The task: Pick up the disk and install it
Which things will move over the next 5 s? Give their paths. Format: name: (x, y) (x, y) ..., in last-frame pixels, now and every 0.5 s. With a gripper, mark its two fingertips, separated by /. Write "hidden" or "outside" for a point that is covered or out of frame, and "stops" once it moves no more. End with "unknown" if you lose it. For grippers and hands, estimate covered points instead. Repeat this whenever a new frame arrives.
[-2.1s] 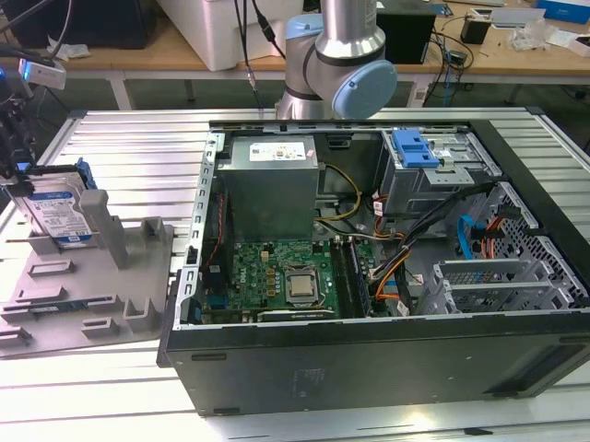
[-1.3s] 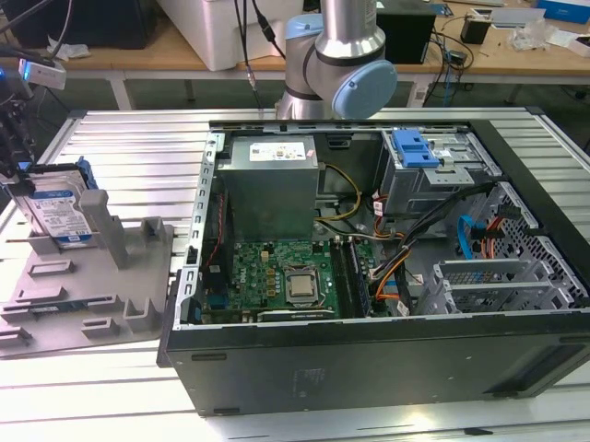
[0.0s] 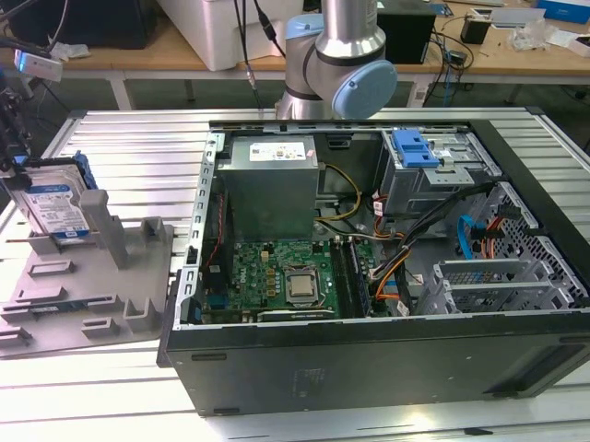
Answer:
hard disk in blue caddy: (58, 200) (55, 196) (53, 192) (50, 188) (49, 187) (45, 183) (42, 180) (38, 174) (34, 168) (30, 162) (26, 156)
gripper: (25, 179)/(18, 191) (22, 174)/(14, 186) (18, 169)/(10, 181) (16, 166)/(8, 178) (14, 163)/(5, 174) (11, 158)/(2, 170) (7, 154)/outside (1, 145)/outside outside outside outside

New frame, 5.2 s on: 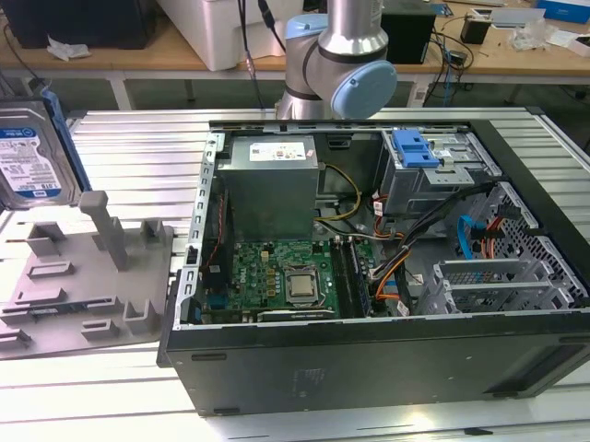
hard disk in blue caddy: (25, 154) (19, 142) (13, 131) (9, 121) (5, 110) (1, 100) (6, 97) (13, 97) (20, 96) (34, 95) (51, 94)
gripper: outside outside outside outside outside outside outside outside outside outside (11, 55)/outside

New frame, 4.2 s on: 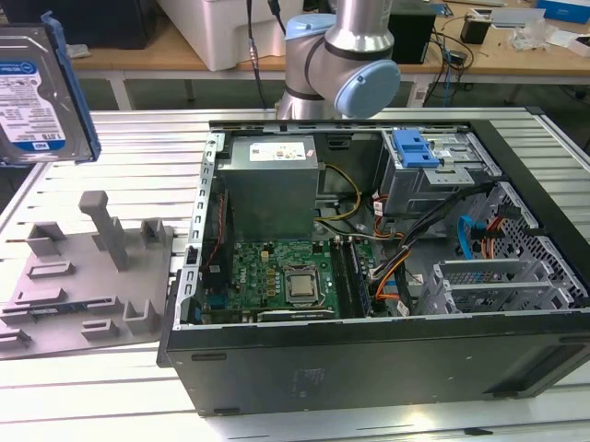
hard disk in blue caddy: (23, 96) (41, 95) (58, 94) (76, 93) (95, 92) (114, 93) (134, 93) (154, 94) (179, 96) (211, 100) (243, 104)
gripper: outside (0, 56)/outside (20, 54)/(8, 63) (37, 52)/(27, 61) (54, 51)/(45, 60) (74, 50)/(65, 59) (96, 51)/(88, 60) (122, 52)/(116, 62) (151, 55)/(147, 65) (183, 59)/(180, 70) (209, 63)/(209, 74)

